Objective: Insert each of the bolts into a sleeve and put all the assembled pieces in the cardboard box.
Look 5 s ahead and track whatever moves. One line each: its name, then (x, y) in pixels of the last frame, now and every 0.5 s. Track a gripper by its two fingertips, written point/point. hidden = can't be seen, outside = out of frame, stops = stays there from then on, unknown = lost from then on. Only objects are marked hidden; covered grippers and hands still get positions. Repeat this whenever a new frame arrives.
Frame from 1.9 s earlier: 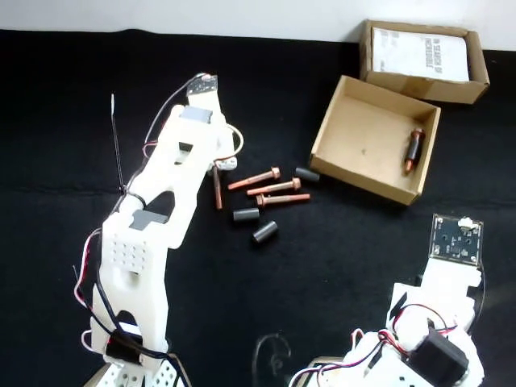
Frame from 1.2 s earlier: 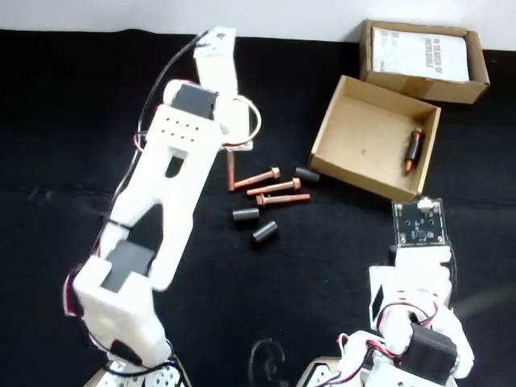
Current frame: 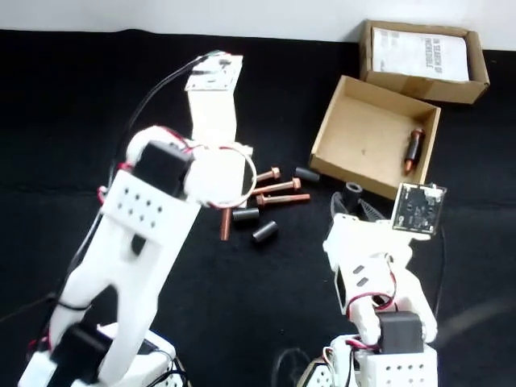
copper bolt: (228, 202) (260, 188) (293, 173) (325, 158) (340, 155) (341, 162) (344, 182) (349, 197) (341, 211) (361, 212) (380, 183)
black sleeve: (352, 195) (348, 196) (345, 196) (341, 197) (342, 197) (341, 197) hidden (346, 202) (341, 210) (362, 210) (381, 181)
left gripper: (224, 182)/(235, 183) (255, 168)/(268, 171) (285, 154)/(300, 158) (315, 139)/(332, 146) (331, 137)/(349, 143) (334, 144)/(350, 150) (337, 166)/(354, 173) (345, 187)/(357, 195) (326, 206)/(347, 218) (190, 155)/(197, 157) (164, 182)/(170, 184)
right gripper: (337, 193)/(360, 200) (334, 193)/(357, 199) (331, 193)/(354, 197) (327, 193)/(352, 196) (328, 193)/(351, 196) (327, 193)/(350, 196) (329, 196)/(353, 198) (333, 198)/(356, 201) (328, 194)/(353, 198) (350, 193)/(375, 198) (370, 161)/(396, 167)

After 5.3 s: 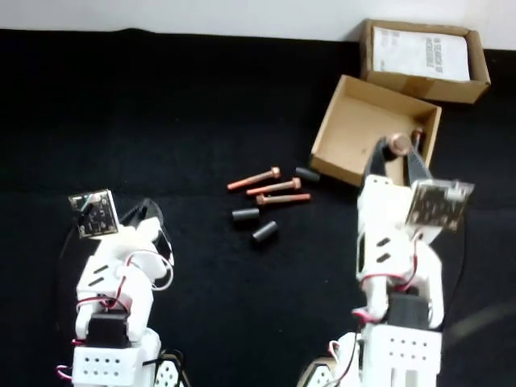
copper bolt: (393, 164) (407, 138) (408, 128) (402, 137) (376, 152) (375, 155) stops
black sleeve: (393, 161) hidden hidden hidden (376, 147) (376, 152) stops
left gripper: (146, 200)/(152, 202) (148, 208)/(154, 209) (151, 216)/(156, 217) stops
right gripper: (383, 139)/(410, 146) (397, 122)/(422, 129) (399, 119)/(420, 124) (394, 130)/(413, 134) (368, 146)/(386, 147) (369, 142)/(391, 144) (369, 139)/(396, 141) (346, 158)/(371, 154) (276, 210)/(293, 196) (268, 216)/(284, 213) (260, 223)/(275, 231)

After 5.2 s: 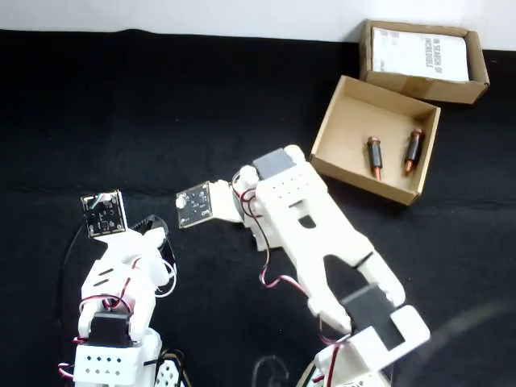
black sleeve: hidden hidden hidden hidden hidden (332, 199) hidden hidden (377, 274) stops
copper bolt: hidden hidden hidden (283, 199) (283, 199) (283, 199) (283, 199) (283, 200) (284, 201) (289, 218) hidden
left gripper: (151, 216)/(156, 217) (151, 216)/(156, 217) (151, 216)/(156, 217) (151, 216)/(156, 217) (169, 216)/(175, 216) (195, 200)/(201, 201) (230, 161)/(238, 162) (242, 168)/(252, 166) (247, 187)/(260, 182) (255, 210)/(270, 198) (281, 233)/(296, 225)
right gripper: (257, 225)/(272, 237) (266, 206)/(280, 210) (274, 187)/(288, 183) (282, 168)/(296, 156) (309, 190)/(325, 177) (337, 223)/(354, 210) (366, 269)/(383, 259) (371, 278)/(388, 269) (370, 277)/(387, 269) stops

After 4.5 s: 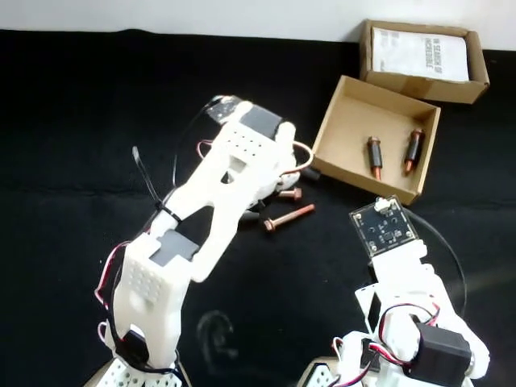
black sleeve: (377, 274) (374, 277) (374, 277) (374, 277) (374, 272) (374, 265) (375, 258) (376, 257) stops
copper bolt: (289, 218) hidden hidden (285, 202) (283, 192) (282, 186) stops
copper bolt: (275, 193) hidden hidden hidden (272, 177) stops
copper bolt: hidden (254, 179) (254, 179) hidden (248, 159) (248, 159) (248, 159) (248, 159) hidden hidden hidden
left gripper: (255, 210)/(270, 198) (281, 233)/(296, 225) (280, 239)/(295, 231) (273, 220)/(288, 212) (265, 189)/(280, 180) (263, 179)/(278, 170) (262, 186)/(277, 175) (261, 188)/(276, 176) (262, 190)/(276, 178) stops
right gripper: (370, 277)/(387, 268) (367, 280)/(384, 271) (367, 280)/(384, 271) (367, 280)/(384, 271) (367, 275)/(384, 267) (367, 268)/(384, 259) (368, 262)/(385, 253) (368, 260)/(385, 252) stops

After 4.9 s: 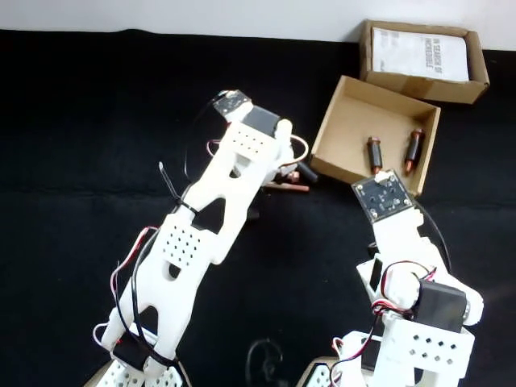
black sleeve: (377, 254) (377, 253) (377, 251) (378, 250) (379, 246) (380, 244) hidden (374, 171) (361, 157) (350, 158) (345, 174)
copper bolt: (282, 186) (282, 190) (281, 193) (279, 194) (275, 188) (276, 177) (288, 156) (277, 163) (262, 160) (279, 147) (312, 140)
left gripper: (263, 190)/(276, 180) (265, 191)/(275, 181) (267, 191)/(275, 183) (267, 189)/(275, 182) (265, 181)/(273, 176) (269, 167)/(278, 164) (281, 144)/(292, 143) (270, 144)/(283, 145) (254, 141)/(270, 145) (271, 129)/(288, 135) (304, 120)/(322, 126)
right gripper: (369, 257)/(386, 248) (370, 256)/(386, 247) (370, 255)/(387, 246) (370, 253)/(387, 244) (372, 249)/(389, 240) (370, 243)/(387, 234) (362, 235)/(379, 226) (362, 193)/(382, 189) (348, 155)/(373, 155) (336, 156)/(362, 157) (330, 174)/(357, 172)

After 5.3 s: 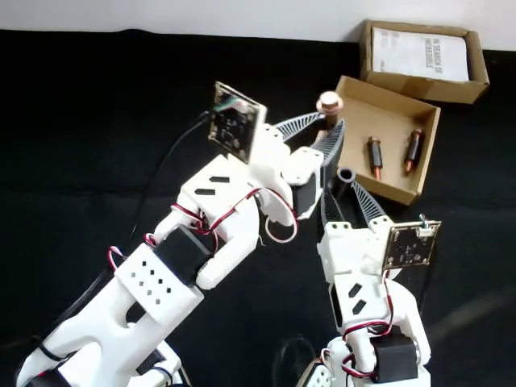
black sleeve: (343, 183) (343, 183) (343, 185) hidden hidden hidden hidden hidden hidden hidden (344, 193)
copper bolt: (331, 135) (347, 148) (343, 148) (339, 173) (337, 177) (334, 183) (334, 181) (335, 178) (339, 179) (340, 184) (335, 183)
left gripper: (323, 114)/(342, 121) (339, 127)/(357, 135) (337, 128)/(356, 135) (332, 151)/(356, 159) (333, 152)/(358, 162) (330, 156)/(356, 164) (331, 156)/(355, 163) (332, 154)/(355, 161) (334, 158)/(355, 165) (333, 165)/(353, 173) (329, 165)/(349, 173)
right gripper: (327, 185)/(354, 181) (328, 185)/(354, 181) (327, 185)/(353, 183) (328, 188)/(354, 186) (329, 189)/(355, 188) (329, 189)/(355, 187) (329, 189)/(354, 187) (328, 189)/(354, 186) (329, 191)/(355, 189) (329, 194)/(357, 192) (328, 195)/(356, 193)

